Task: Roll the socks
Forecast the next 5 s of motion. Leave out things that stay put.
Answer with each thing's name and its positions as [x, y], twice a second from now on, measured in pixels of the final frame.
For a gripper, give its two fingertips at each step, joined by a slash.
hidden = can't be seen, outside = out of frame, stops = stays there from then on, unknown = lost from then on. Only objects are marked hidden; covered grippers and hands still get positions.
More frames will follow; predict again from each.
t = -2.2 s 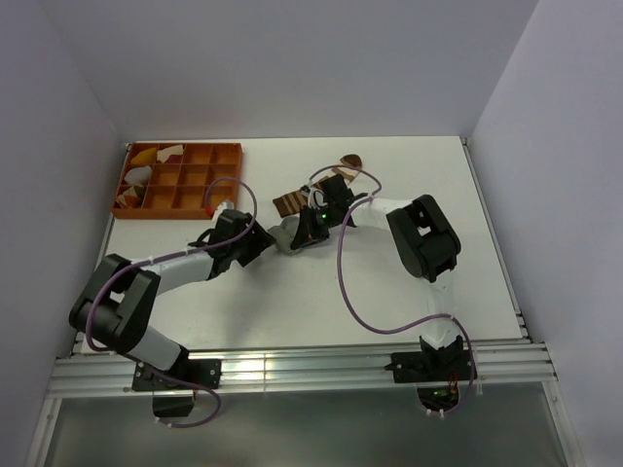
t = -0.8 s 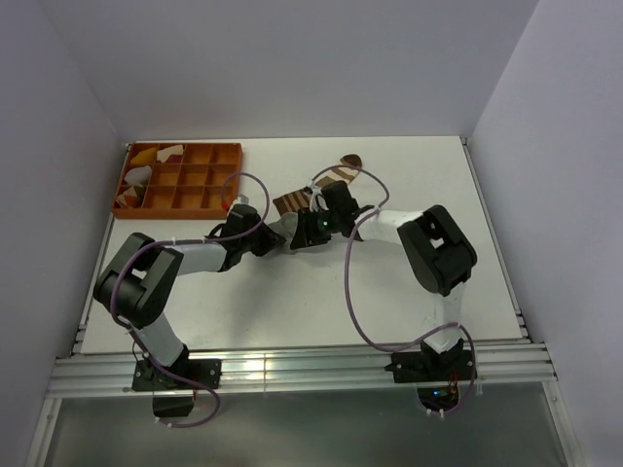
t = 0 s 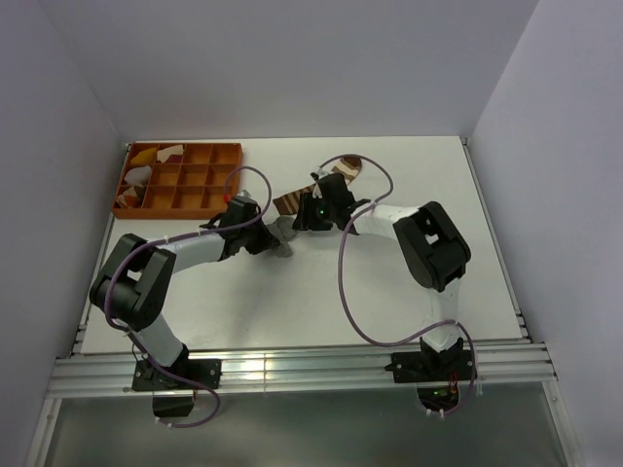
robot's left gripper: [275, 243]/[276, 243] [273, 243]/[273, 243] [269, 240]/[269, 240] [271, 235]/[271, 235] [273, 235]/[273, 235] [273, 235]/[273, 235] [273, 235]/[273, 235] [274, 234]/[275, 234] [274, 234]/[275, 234] [257, 242]/[274, 235] [261, 238]/[272, 230]
robot's right gripper: [294, 227]/[306, 227] [286, 228]/[290, 229] [294, 240]/[294, 240] [290, 246]/[296, 247] [292, 238]/[301, 240] [286, 214]/[295, 215] [278, 220]/[287, 221] [273, 219]/[282, 221] [276, 220]/[276, 220] stops

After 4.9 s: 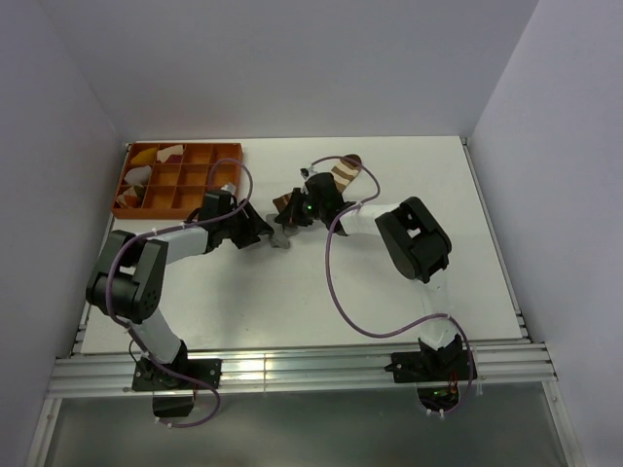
robot's left gripper: [260, 238]/[272, 229] [267, 237]/[276, 229] [274, 232]/[274, 232] [270, 226]/[270, 226] [276, 222]/[276, 222] [277, 223]/[277, 223] [277, 223]/[277, 223] [271, 228]/[284, 227] [255, 241]/[271, 232] [264, 234]/[277, 224] [268, 236]/[280, 227]
robot's right gripper: [279, 220]/[279, 220] [279, 221]/[279, 221] [279, 221]/[280, 221] [294, 217]/[303, 219] [298, 220]/[306, 222] [286, 206]/[296, 210] [275, 207]/[285, 211] [279, 212]/[279, 212] [277, 217]/[277, 217] stops

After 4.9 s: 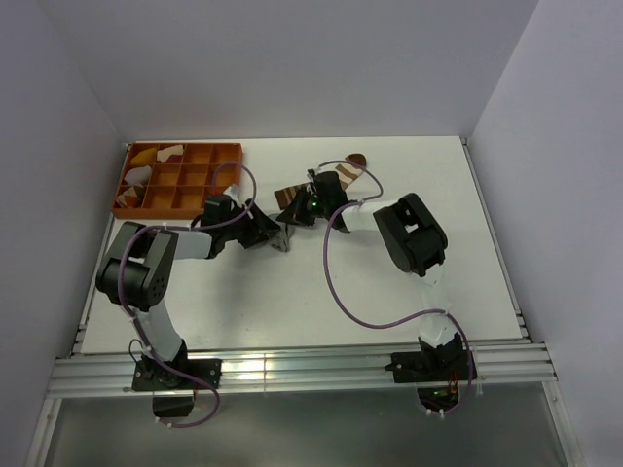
robot's left gripper: [267, 237]/[279, 228] [277, 236]/[281, 233] [277, 233]/[283, 231] [277, 234]/[284, 234] [276, 235]/[283, 236] [277, 235]/[284, 236] [277, 235]/[284, 236] [278, 235]/[285, 236] [274, 238]/[294, 238] [263, 229]/[281, 222] [274, 240]/[289, 232]
robot's right gripper: [279, 221]/[279, 221] [280, 222]/[280, 222] [286, 219]/[296, 222] [289, 221]/[299, 224] [283, 222]/[293, 226] [291, 222]/[300, 227] [287, 225]/[296, 229] [288, 226]/[288, 226] stops

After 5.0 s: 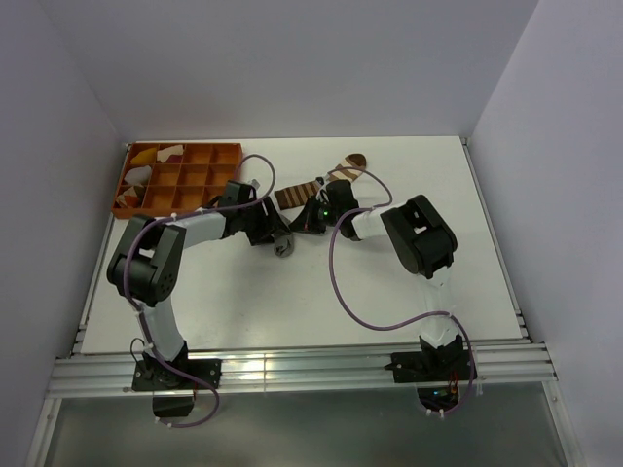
grey sock: [283, 237] [284, 237] [284, 237] [260, 215] [200, 192] [166, 187] [161, 193] stops
robot's left gripper: [274, 240]/[289, 232] [281, 239]/[289, 234] [281, 238]/[288, 233] [255, 213]/[264, 210] [189, 176]/[198, 171] [149, 185]/[157, 179] [147, 186]/[155, 180] [150, 195]/[158, 189] [155, 198]/[162, 191] [160, 201]/[167, 195] [165, 201]/[172, 195]
robot's right gripper: [289, 229]/[289, 229] [290, 228]/[290, 228] [291, 227]/[296, 228] [309, 202]/[323, 203] [328, 222]/[343, 220] [330, 221]/[346, 218] [328, 225]/[343, 223] stops

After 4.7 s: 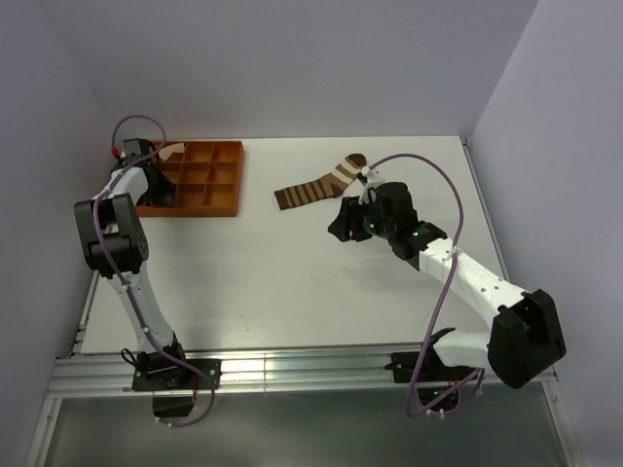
robot's left gripper: [163, 200]/[170, 194] [165, 201]/[174, 195] [156, 193]/[171, 179] [149, 186]/[163, 172] [158, 196]/[167, 187] [164, 193]/[164, 193] [167, 195]/[167, 195] [169, 199]/[169, 199] [165, 203]/[177, 194] [155, 185]/[170, 173] [132, 176]/[155, 155]

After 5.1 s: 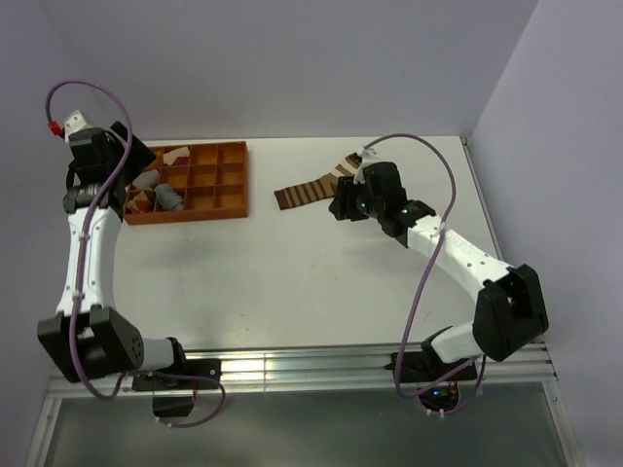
brown striped sock: [323, 185] [323, 185] [323, 185] [323, 185] [323, 185] [323, 185] [318, 193] [315, 215] [312, 229] stops
robot's left gripper: [121, 174]/[147, 150] [128, 206]/[160, 184] [140, 223]/[173, 204] [142, 221]/[174, 203] [142, 221]/[174, 203] [143, 222]/[175, 204] [145, 221]/[177, 203] [162, 220]/[194, 205] [182, 226]/[210, 211] stops
robot's right gripper: [331, 208]/[346, 206] [303, 181]/[317, 178] [289, 200]/[301, 196] [290, 213]/[301, 209] [287, 202]/[299, 199] [279, 192]/[291, 190] [281, 213]/[292, 212] [283, 245]/[294, 243] [280, 252]/[291, 246] [290, 274]/[299, 262] [284, 272]/[292, 259]

